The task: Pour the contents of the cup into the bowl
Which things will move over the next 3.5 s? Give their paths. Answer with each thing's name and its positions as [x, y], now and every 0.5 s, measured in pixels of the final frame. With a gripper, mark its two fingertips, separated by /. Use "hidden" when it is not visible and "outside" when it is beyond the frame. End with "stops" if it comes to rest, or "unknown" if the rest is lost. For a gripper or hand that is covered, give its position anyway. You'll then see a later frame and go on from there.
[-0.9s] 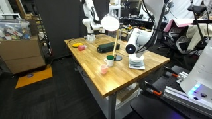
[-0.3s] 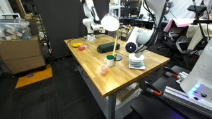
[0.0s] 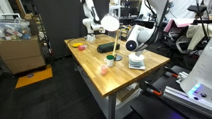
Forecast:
light teal plastic cup: hidden hidden [127, 47] [126, 52] [124, 62] [123, 65] [122, 67] [121, 67]
gripper: [135, 41]/[131, 47] [135, 43]/[131, 49] [131, 44]/[128, 50] [128, 49]/[126, 56] [125, 59]/[124, 65] [123, 64]/[124, 70] [122, 63]/[123, 70] [119, 55]/[118, 63]

